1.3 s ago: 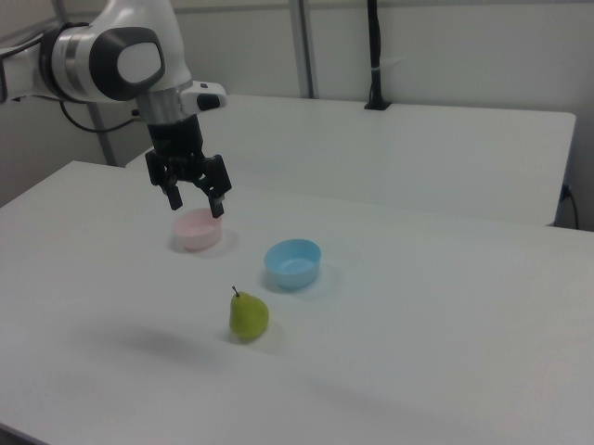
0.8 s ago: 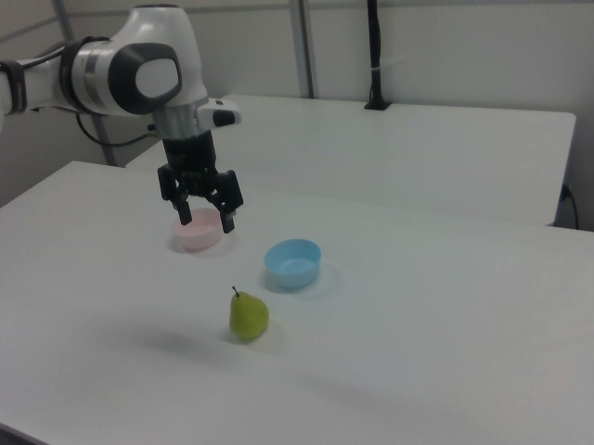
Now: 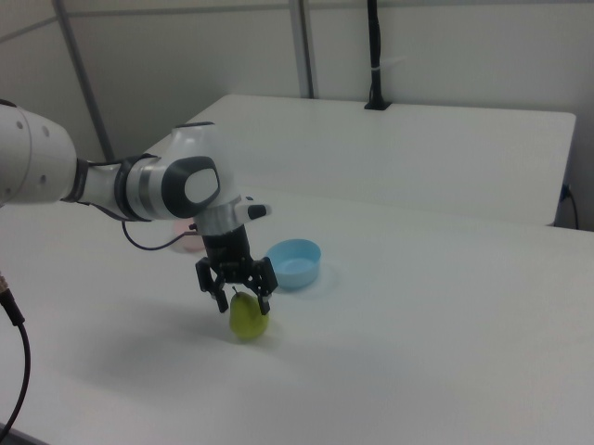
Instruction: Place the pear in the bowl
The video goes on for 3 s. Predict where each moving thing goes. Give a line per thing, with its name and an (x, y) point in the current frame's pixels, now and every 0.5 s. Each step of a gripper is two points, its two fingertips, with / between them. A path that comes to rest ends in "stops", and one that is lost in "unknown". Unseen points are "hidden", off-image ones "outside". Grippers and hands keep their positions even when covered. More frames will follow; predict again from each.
green pear: (249, 315) (257, 299) (233, 258) (207, 216) (203, 211) (204, 217) (206, 223)
gripper: (266, 312)/(228, 310) (272, 311)/(243, 310) (236, 223)/(208, 219) (217, 208)/(194, 202) (213, 228)/(192, 222) (214, 215)/(186, 207) (236, 216)/(202, 206)

